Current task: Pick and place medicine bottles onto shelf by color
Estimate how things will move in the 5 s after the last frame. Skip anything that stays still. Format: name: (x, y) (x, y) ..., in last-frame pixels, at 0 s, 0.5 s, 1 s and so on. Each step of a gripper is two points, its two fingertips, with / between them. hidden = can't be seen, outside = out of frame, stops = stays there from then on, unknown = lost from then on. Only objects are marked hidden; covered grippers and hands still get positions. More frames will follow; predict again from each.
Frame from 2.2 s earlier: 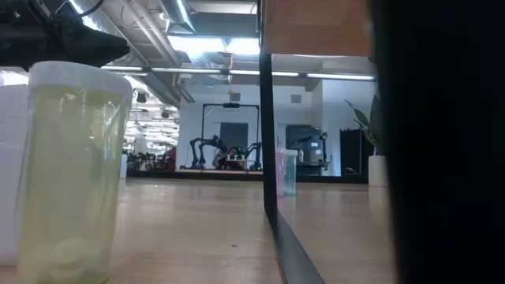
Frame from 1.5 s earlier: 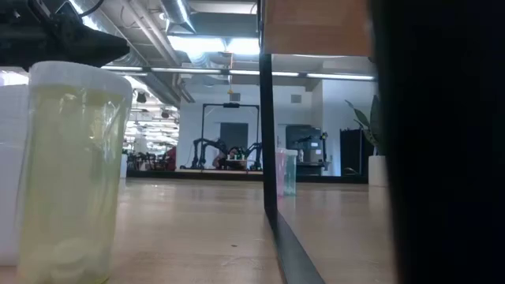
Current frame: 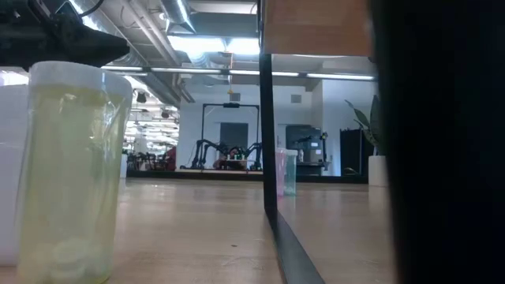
robot's left gripper: (129, 49)/(127, 44) (129, 48)/(127, 44) (129, 49)/(127, 44) (129, 48)/(127, 44) (128, 22)/(125, 18) (136, 5)/(134, 1) (161, 14)/(160, 12) stops
robot's right gripper: (423, 11)/(422, 12) outside outside outside (351, 3)/(351, 3) (350, 4)/(350, 4) (362, 21)/(362, 21) (344, 18)/(341, 27) (329, 23)/(317, 35) (310, 83)/(296, 88) (297, 127)/(283, 125)

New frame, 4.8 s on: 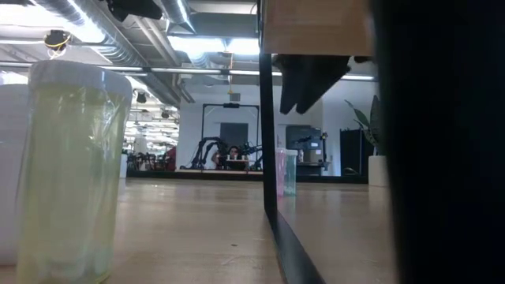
robot's left gripper: (161, 17)/(160, 14) (156, 11)/(154, 8) (152, 19)/(149, 15) stops
robot's right gripper: (298, 114)/(284, 114) (297, 130)/(283, 128) (292, 128)/(279, 126) (291, 128)/(278, 126) (295, 129)/(281, 127) (299, 131)/(282, 129) (301, 139)/(284, 139) (297, 154)/(281, 152) (295, 157)/(280, 156) (292, 163)/(280, 162) (290, 163)/(284, 163)

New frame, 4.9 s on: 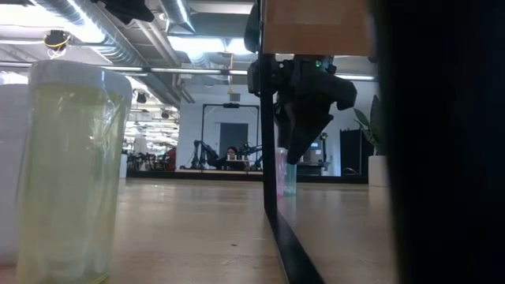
green medicine bottle: (288, 173) (288, 170) (280, 139) (273, 106) (275, 76) hidden hidden hidden hidden hidden hidden
robot's left gripper: (152, 19)/(149, 16) (152, 19)/(149, 16) (152, 19)/(149, 16) (152, 19)/(149, 16) (152, 19)/(150, 16) (160, 4)/(157, 0) outside outside outside outside outside
robot's right gripper: (291, 163)/(284, 163) (289, 163)/(284, 163) (289, 146)/(286, 148) (271, 93)/(270, 98) (279, 61)/(280, 68) (297, 27)/(297, 35) outside/(315, 2) outside outside outside outside

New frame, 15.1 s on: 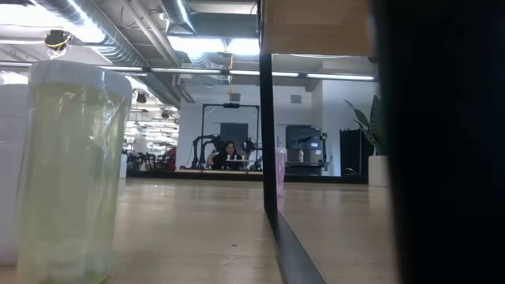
robot's left gripper: outside outside (227, 5)/outside (246, 38)/(245, 34) (251, 78)/(248, 74) (266, 85)/(264, 81) (266, 87)/(264, 83) (278, 81)/(276, 78) (279, 81)/(277, 77) (274, 91)/(273, 88) (273, 100)/(273, 94)

